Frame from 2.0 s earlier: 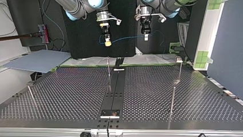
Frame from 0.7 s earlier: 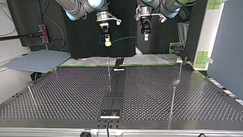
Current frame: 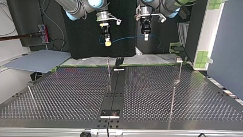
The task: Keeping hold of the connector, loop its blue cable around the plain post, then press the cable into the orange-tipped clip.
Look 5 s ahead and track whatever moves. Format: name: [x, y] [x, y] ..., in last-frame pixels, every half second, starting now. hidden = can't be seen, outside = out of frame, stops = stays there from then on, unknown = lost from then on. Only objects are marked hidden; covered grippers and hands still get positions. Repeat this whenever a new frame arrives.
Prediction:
blue cable with connector: [140, 37] [140, 37] [143, 35] [146, 33] [147, 30] [146, 32] [144, 37] [146, 47] [152, 60] [159, 73] [165, 84]
robot's left gripper: [146, 40] [146, 40] [146, 40] [147, 38] [151, 33] [147, 34] [140, 42] [148, 52] [158, 59] [174, 75] [184, 93]
robot's right gripper: [108, 43] [108, 43] [115, 38] [115, 36] [110, 30] [109, 31] [113, 42] [113, 55] [115, 66] [111, 78] [110, 90]

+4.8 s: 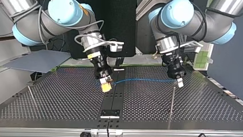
blue cable with connector: [163, 81] [169, 88] [174, 95] [178, 99] [172, 101] [166, 100] [165, 98] [164, 97] [161, 97] [160, 95] [158, 93]
robot's left gripper: [182, 86] [190, 101] [200, 103] [205, 103] [185, 100] [183, 93] [181, 94] [179, 92] stops
robot's right gripper: [108, 86] [110, 96] [114, 97] [116, 92] [114, 86] [117, 77] [119, 66] [121, 59] [120, 55] [115, 48] [104, 37]

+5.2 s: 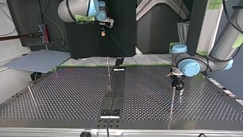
blue cable with connector: [157, 92] [158, 92] [158, 92] [158, 91] [159, 89] [159, 88] stops
robot's left gripper: [178, 92] [178, 92] [179, 92] [179, 92] [179, 91] [178, 90] [178, 86] [181, 86] [180, 81] [179, 75] [182, 71]
robot's right gripper: [104, 33] [104, 34] [102, 35] [99, 39] [97, 45] [92, 52] [90, 55] stops

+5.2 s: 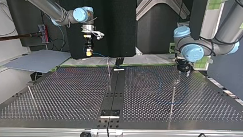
robot's left gripper: [186, 74] [201, 85] [207, 96] [199, 100] [184, 97] [180, 86] [179, 78] [179, 75] [177, 77] [165, 81] [151, 81]

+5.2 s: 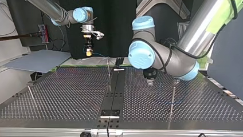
robot's left gripper: [152, 80] [148, 85] [153, 91] [154, 93] [156, 99] [158, 98] [157, 95] [158, 91] [158, 86] [157, 84] [157, 79]

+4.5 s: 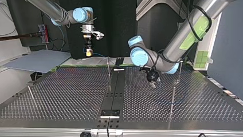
robot's left gripper: [157, 84] [157, 79] [159, 80] [158, 78] [154, 74] [146, 70] [140, 69] [136, 67] [134, 63] [130, 62] [124, 64]

